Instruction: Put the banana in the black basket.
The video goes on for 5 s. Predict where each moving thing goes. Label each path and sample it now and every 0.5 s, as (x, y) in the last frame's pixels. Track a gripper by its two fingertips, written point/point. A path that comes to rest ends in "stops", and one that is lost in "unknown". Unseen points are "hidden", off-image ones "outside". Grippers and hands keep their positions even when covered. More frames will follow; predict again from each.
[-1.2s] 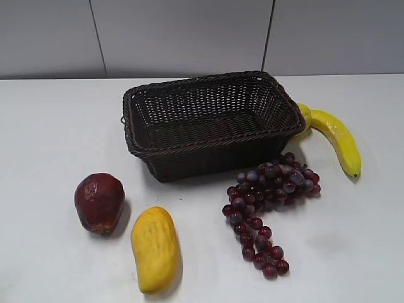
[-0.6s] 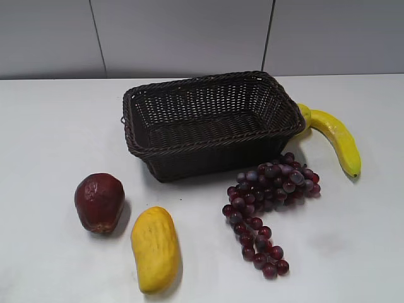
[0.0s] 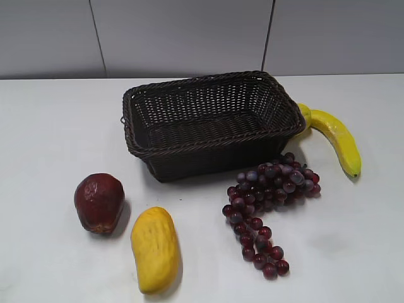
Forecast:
yellow banana: (338, 136) (338, 136) (338, 136) (338, 136) (339, 136) (348, 103) (299, 69) (218, 52) (202, 117) (200, 131) (199, 129)
robot's right gripper: outside outside (371, 125)/outside (341, 134)/(371, 129) (331, 154)/(359, 150) (342, 143)/(359, 141) (350, 44)/(367, 40) (233, 67)/(242, 54) (216, 125)/(219, 112) (219, 133)/(226, 108) (298, 70)/(325, 57)

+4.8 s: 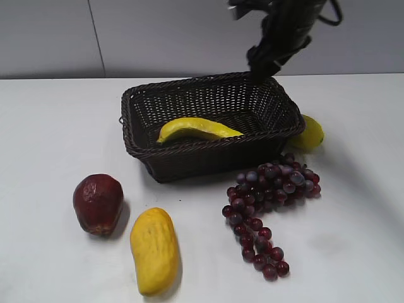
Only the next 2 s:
robot's right gripper: (253, 88)/(273, 70) (373, 48)/outside outside outside outside

